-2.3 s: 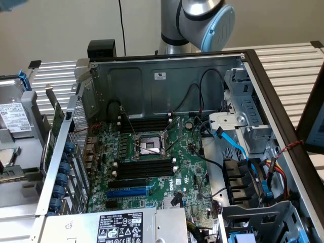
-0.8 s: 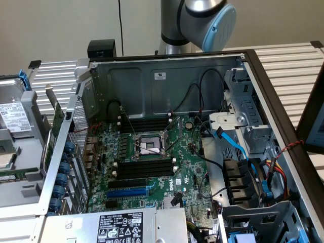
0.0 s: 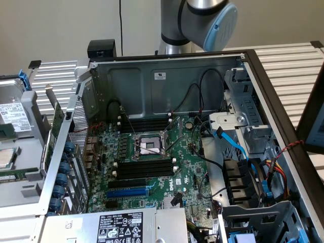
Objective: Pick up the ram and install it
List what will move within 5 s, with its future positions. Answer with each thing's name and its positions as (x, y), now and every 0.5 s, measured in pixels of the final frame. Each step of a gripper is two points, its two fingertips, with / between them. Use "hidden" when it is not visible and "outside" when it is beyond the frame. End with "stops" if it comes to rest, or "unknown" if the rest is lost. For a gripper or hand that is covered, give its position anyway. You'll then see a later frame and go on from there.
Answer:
green RAM stick: (6, 131) (8, 122) (9, 111) (11, 100) (15, 93) (19, 89) (23, 84) (31, 81) (45, 80) (60, 79) (76, 79)
black two-finger gripper: outside outside outside outside outside outside outside (41, 79)/(43, 76) (57, 78)/(58, 75) (73, 77)/(74, 74) (89, 77)/(90, 74)

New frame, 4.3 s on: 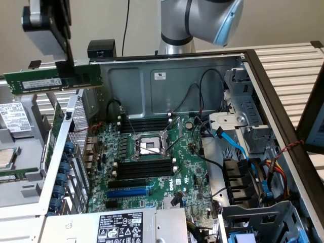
green RAM stick: (54, 79) (69, 79) (85, 78) (101, 78) (114, 78) (122, 75) (130, 74) (136, 72) (138, 72) stops
black two-finger gripper: (66, 77)/(67, 74) (83, 77)/(83, 74) (99, 77)/(99, 74) (114, 76)/(115, 73) (128, 76)/(128, 73) (135, 74)/(135, 71) (141, 72)/(141, 70) (147, 71)/(147, 68) (150, 71)/(150, 68) stops

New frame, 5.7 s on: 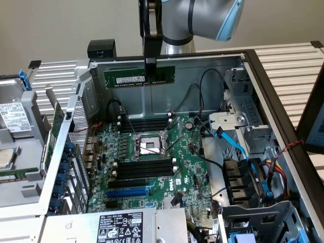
green RAM stick: (140, 77) (140, 81) (141, 86) (141, 91) (141, 93) (142, 96) (142, 103) (143, 110) (142, 114) (142, 116) (142, 121)
black two-finger gripper: (150, 75)/(150, 73) (151, 80)/(151, 77) (151, 85)/(151, 82) (151, 90)/(151, 87) (151, 92)/(151, 90) (151, 95)/(151, 92) (152, 102)/(152, 99) (152, 109)/(152, 106) (152, 113)/(152, 110) (152, 115)/(152, 113) (151, 120)/(151, 118)

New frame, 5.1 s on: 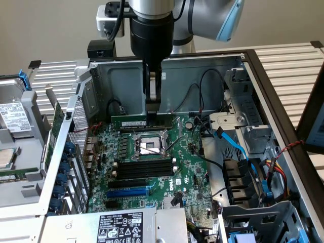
green RAM stick: (142, 122) (142, 125) (142, 129) (143, 132) (143, 134) stops
black two-finger gripper: (151, 121)/(151, 118) (151, 124)/(151, 122) (151, 128)/(151, 125) (151, 131)/(151, 129) (152, 134)/(152, 131) stops

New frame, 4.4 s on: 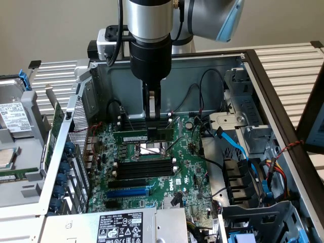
green RAM stick: (143, 137) (143, 137) (143, 137) (143, 137) (143, 138) (143, 139) (143, 142) (143, 145) (143, 148) (143, 150) (143, 153)
black two-finger gripper: (152, 136)/(152, 134) (152, 136)/(152, 134) (152, 136)/(152, 134) (152, 136)/(152, 134) (152, 137)/(152, 135) (152, 139)/(152, 136) (152, 141)/(152, 139) (151, 144)/(151, 142) (151, 147)/(151, 145) (152, 150)/(152, 147) (152, 152)/(152, 150)

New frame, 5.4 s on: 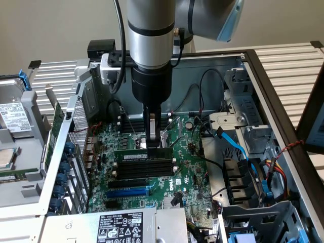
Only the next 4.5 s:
green RAM stick: (143, 155) (144, 155) (144, 156) (144, 157) (144, 158) (144, 159) (144, 160) (144, 161) stops
black two-finger gripper: (152, 154)/(152, 152) (152, 155)/(152, 152) (152, 156)/(152, 153) (152, 157)/(152, 154) (152, 158)/(152, 155) (152, 159)/(152, 156) (152, 160)/(152, 157) stops

